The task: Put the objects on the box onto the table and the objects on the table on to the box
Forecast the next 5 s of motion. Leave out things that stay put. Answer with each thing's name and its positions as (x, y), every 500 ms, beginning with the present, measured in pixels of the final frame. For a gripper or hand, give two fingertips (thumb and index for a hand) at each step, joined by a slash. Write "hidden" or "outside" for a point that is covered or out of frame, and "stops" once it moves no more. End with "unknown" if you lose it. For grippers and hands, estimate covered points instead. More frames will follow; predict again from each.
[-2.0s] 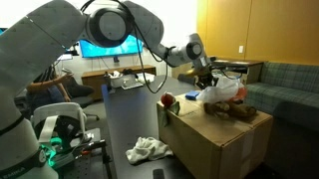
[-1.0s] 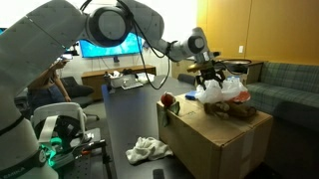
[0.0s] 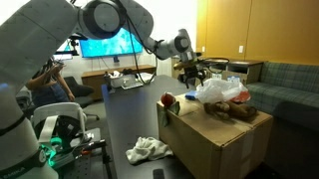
hand on the left: (59, 65)/(62, 66) (60, 67)/(64, 68) (60, 70)/(64, 72) (60, 72)/(64, 74) (60, 73)/(64, 75) (60, 74)/(64, 76) (59, 72)/(63, 74) outside (61, 67)/(65, 69) (67, 71)/(71, 73) (70, 72)/(74, 75)
gripper: (203, 86)/(190, 89) (197, 88)/(183, 91) (194, 90)/(180, 92) (194, 95)/(180, 96) (195, 96)/(181, 96) (195, 97)/(184, 97) (193, 98)/(189, 98) (190, 97)/(190, 97) (191, 93)/(188, 94) (195, 90)/(185, 91) (194, 86)/(182, 88)

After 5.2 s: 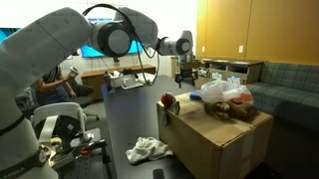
blue sponge: (196, 95) (196, 95) (196, 95) (196, 95) (195, 96) (195, 96) (195, 97) (194, 98) (195, 98) (192, 94) (190, 88)
hand on the left: (71, 73)/(75, 76) (72, 76)/(75, 78) (71, 78)/(75, 80) (72, 79)/(76, 81) (73, 79)/(77, 81) (73, 80)/(77, 82) (72, 82)/(76, 84) (71, 81)/(75, 83) (67, 78)/(71, 79) outside outside
gripper: (193, 86)/(181, 88) (192, 86)/(181, 89) (191, 89)/(181, 92) (195, 91)/(184, 94) (197, 91)/(186, 94) (198, 91)/(188, 94) (198, 95)/(189, 98) (195, 96)/(192, 97) (195, 96)/(192, 97) (192, 94)/(190, 94) (182, 84)/(179, 84)

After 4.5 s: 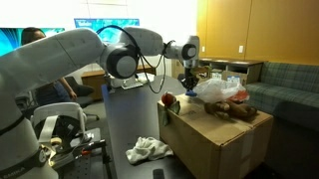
blue sponge: (191, 93) (190, 88) (189, 83) (193, 80) (197, 80) (192, 85) (177, 96) (150, 116) (130, 141) (127, 163) (156, 167)
hand on the right: (76, 95)/(75, 98) (76, 95)/(75, 99) (76, 96)/(75, 99) (77, 97)/(76, 100) (76, 98)/(76, 101) (75, 99)/(74, 102) (72, 99)/(71, 102) stops
gripper: (192, 93)/(189, 94) (181, 83)/(179, 84) (187, 81)/(184, 81) (198, 80)/(195, 80) (205, 81)/(201, 81) (205, 86)/(201, 85) (191, 100)/(188, 99) (167, 122)/(165, 120) (132, 158)/(132, 153) outside/(141, 175) outside

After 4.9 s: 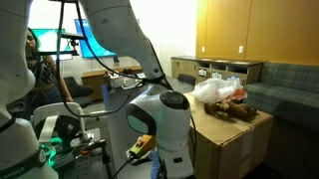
hand on the right: (71, 99)/(70, 103) (71, 99)/(70, 103) (70, 99)/(69, 102) (70, 99)/(69, 102) (69, 99)/(68, 102) (72, 99)/(71, 102) (76, 98)/(75, 102) (74, 97)/(73, 101) (64, 98)/(63, 102) (61, 98)/(60, 102) (61, 98)/(60, 102)
gripper: outside outside outside outside outside outside/(196, 171) (173, 140)/(178, 132) (158, 125)/(160, 118) (150, 130)/(150, 123) (148, 134)/(141, 128) (145, 135)/(137, 128)

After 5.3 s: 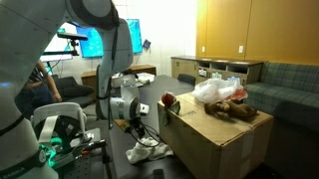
white towel: (148, 150) (148, 150) (148, 150) (148, 150) (148, 150) (148, 152) (147, 148) (151, 133) (159, 110) (168, 90) (183, 77)
hand on the left: outside outside outside outside outside outside outside outside outside (46, 38)/(51, 40) (55, 43)/(59, 44)
hand on the right: (61, 98)/(60, 102) (62, 98)/(61, 102) (62, 98)/(61, 102) (62, 98)/(61, 101) (62, 98)/(61, 101) (61, 99)/(60, 102) (62, 99)/(61, 102) (64, 99)/(63, 102) (67, 98)/(66, 101) stops
gripper: (140, 138)/(132, 130) (142, 145)/(135, 136) (148, 149)/(142, 140) (144, 151)/(139, 142) (145, 154)/(142, 148) (146, 151)/(145, 149) (146, 146)/(144, 144) (148, 136)/(145, 135) (158, 109)/(155, 109) (169, 86)/(167, 86) (184, 74)/(181, 75)

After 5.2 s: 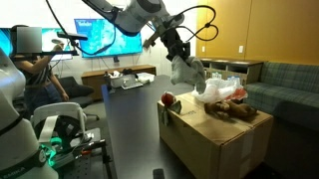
white towel: (189, 73) (190, 67) (184, 73) (185, 85) (189, 100) stops
hand on the left: (58, 44)/(63, 45) (61, 47)/(65, 49) (60, 54)/(64, 55) (62, 55)/(66, 57) (56, 54)/(60, 56) (46, 51)/(50, 53) (35, 49)/(40, 51) (37, 56)/(42, 58) (47, 59)/(52, 61) stops
gripper: (189, 68)/(187, 69) (191, 61)/(188, 63) (184, 68)/(182, 69) (187, 71)/(182, 74) (198, 71)/(185, 78) (191, 81)/(175, 85) (174, 91)/(159, 90) (169, 93)/(155, 90) (171, 94)/(159, 90) (174, 96)/(163, 93) (176, 99)/(166, 95)

